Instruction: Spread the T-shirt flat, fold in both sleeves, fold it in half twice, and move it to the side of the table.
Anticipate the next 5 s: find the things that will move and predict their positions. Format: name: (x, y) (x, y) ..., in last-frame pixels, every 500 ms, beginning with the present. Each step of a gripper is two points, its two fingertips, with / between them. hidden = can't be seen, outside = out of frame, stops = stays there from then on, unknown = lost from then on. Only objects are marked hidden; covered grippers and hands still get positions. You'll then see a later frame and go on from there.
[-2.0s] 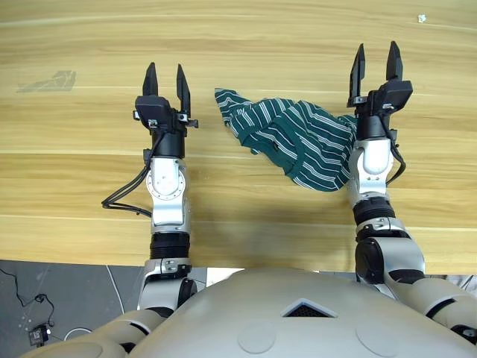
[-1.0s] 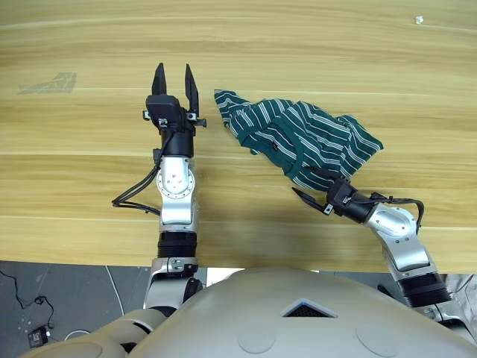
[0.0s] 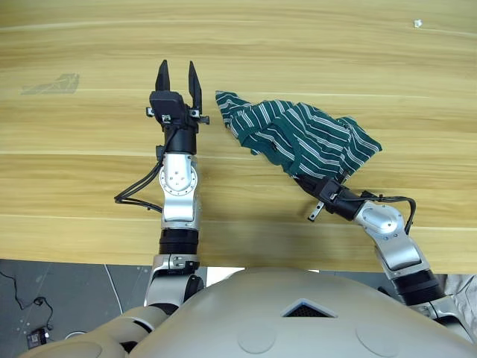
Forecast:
green striped T-shirt: (300, 139) (289, 128) (290, 127) (290, 127) (289, 127) (287, 127) (294, 91) (279, 151) (279, 107) hidden (270, 54)
left gripper: (165, 59)/(191, 60) (168, 69)/(194, 84) (215, 114)/(222, 130) (230, 124)/(232, 137) (236, 126)/(238, 134) (230, 103)/(230, 109) (207, 70)/(207, 75) (227, 190)/(226, 196) (201, 39)/(201, 45) outside (214, 60)/(214, 64)
right gripper: (294, 178)/(298, 175) (317, 128)/(319, 122) (317, 105)/(320, 99) (313, 103)/(316, 97) (308, 107)/(311, 100) (311, 105)/(314, 99) (362, 21)/(367, 19) (347, 144)/(348, 139) (341, 41)/(344, 34) outside (322, 51)/(323, 46)

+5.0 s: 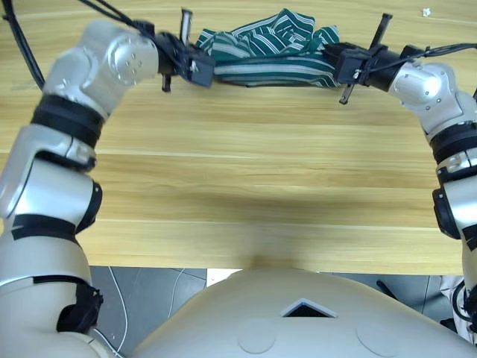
green striped T-shirt: (270, 54) (269, 128) (266, 165) (266, 177) (268, 178) (273, 180) stops
left gripper: (214, 60)/(214, 64) (229, 189)/(228, 194) (220, 224)/(216, 234) (203, 183)/(194, 209) (208, 145)/(209, 185) (207, 140)/(210, 186) (201, 141)/(207, 188) (202, 152)/(206, 199) (205, 154)/(207, 200) (206, 157)/(208, 203) (195, 152)/(200, 200)
right gripper: (322, 51)/(323, 46) (319, 161)/(319, 156) (320, 213)/(320, 205) (322, 198)/(322, 182) (327, 190)/(328, 175) (327, 217)/(327, 203) (331, 151)/(333, 136) (332, 123)/(335, 109) (338, 102)/(344, 87) (349, 81)/(358, 65) (353, 115)/(359, 100)

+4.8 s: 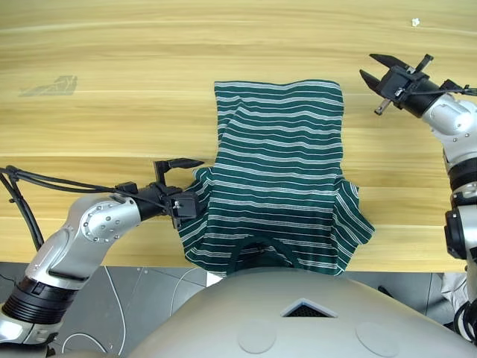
green striped T-shirt: (274, 183) (271, 184) (271, 183) (274, 176) (276, 169) (268, 163) (262, 159) (263, 159) (269, 156) (283, 147) (282, 148)
left gripper: (205, 163)/(206, 210) (180, 136)/(191, 186) (200, 102)/(215, 150) (203, 84)/(214, 128) (205, 65)/(213, 107) (195, 57)/(206, 100) (181, 41)/(200, 78) (165, 20)/(209, 36) (207, 101)/(236, 142) (207, 107)/(238, 147) (192, 98)/(232, 136)
right gripper: (359, 69)/(369, 54) (344, 183)/(344, 168) (335, 182)/(336, 167) (341, 170)/(342, 157) (346, 158)/(348, 146) (342, 152)/(345, 139) (333, 132)/(336, 117) (307, 76)/(313, 60) (311, 89)/(317, 75) (339, 71)/(349, 60) (367, 0)/(391, 0)

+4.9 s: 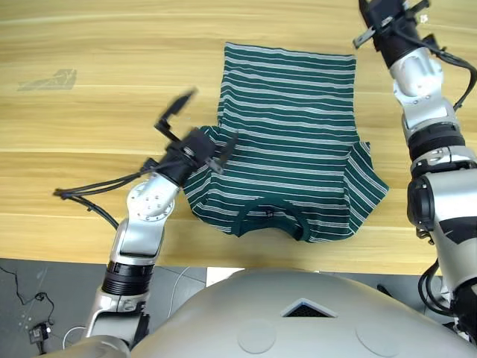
left gripper: (196, 89)/(238, 134) (177, 131)/(210, 144) (164, 163)/(188, 153) (172, 163)/(187, 156) (175, 162)/(180, 159) (186, 158)/(190, 157) (231, 162)/(235, 163) (247, 174)/(253, 179) (252, 175)/(267, 192) (57, 91)/(80, 84) (73, 107)/(97, 98)
right gripper: (355, 0)/(380, 0) (415, 0)/(434, 0) (461, 0)/(476, 0) (450, 0)/(476, 0) (446, 0)/(476, 0) (442, 0)/(472, 0) (437, 0)/(467, 0) (428, 0)/(458, 0) (420, 0)/(450, 0) (389, 140)/(400, 135) (380, 174)/(378, 178)

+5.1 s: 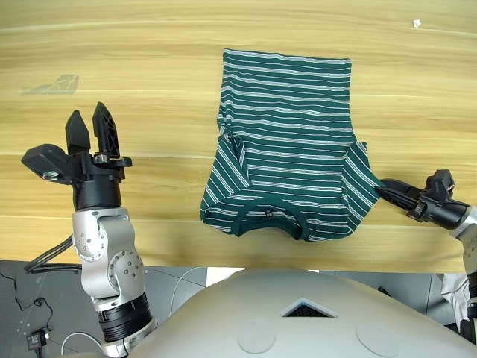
green striped T-shirt: (288, 147) (287, 147) (286, 147) (282, 146) (282, 146) (282, 146) (282, 146) (282, 146) (281, 146) (275, 151) (270, 157)
left gripper: (77, 110)/(100, 101) (89, 112)/(112, 105) (103, 115)/(126, 109) (117, 117)/(141, 113) (124, 119)/(146, 115) (147, 133)/(162, 133) (195, 167)/(193, 178) (230, 197)/(218, 214) (218, 207)/(216, 214) (196, 210)/(195, 215) (172, 191)/(171, 196)
right gripper: (379, 181)/(373, 187) (378, 180)/(374, 185) (370, 178)/(367, 181) (337, 172)/(334, 178) (329, 172)/(324, 186) (327, 182)/(322, 195) (334, 207)/(331, 202) (339, 228)/(337, 212) (334, 226)/(333, 220) (345, 223)/(344, 218) (357, 204)/(357, 199)

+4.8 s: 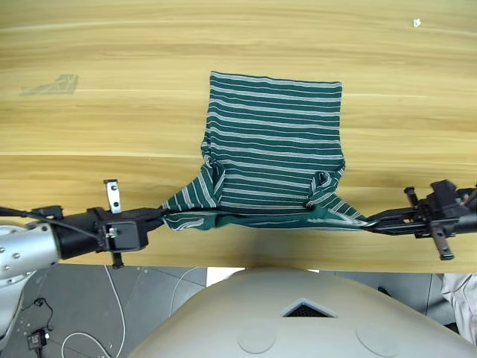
green striped T-shirt: (271, 159) (268, 153) (267, 146) (268, 134) (271, 133) (287, 129) (304, 125) (289, 141) (272, 155) (270, 151) (270, 151)
left gripper: (169, 212)/(168, 217) (176, 159)/(175, 165) (186, 109)/(185, 115) (194, 70)/(197, 78) (168, 43)/(183, 60) (172, 59)/(191, 77) (176, 74)/(200, 94) (187, 93)/(210, 113) (199, 105)/(220, 125) (204, 138)/(218, 163) (222, 181)/(222, 207)
right gripper: (361, 226)/(361, 221) (352, 171)/(352, 166) (343, 122)/(343, 116) (341, 104)/(343, 96) (344, 114)/(350, 98) (352, 115)/(357, 101) (361, 117)/(364, 104) (333, 163)/(334, 148) (295, 186)/(295, 166) (309, 157)/(315, 132) (332, 182)/(337, 159)

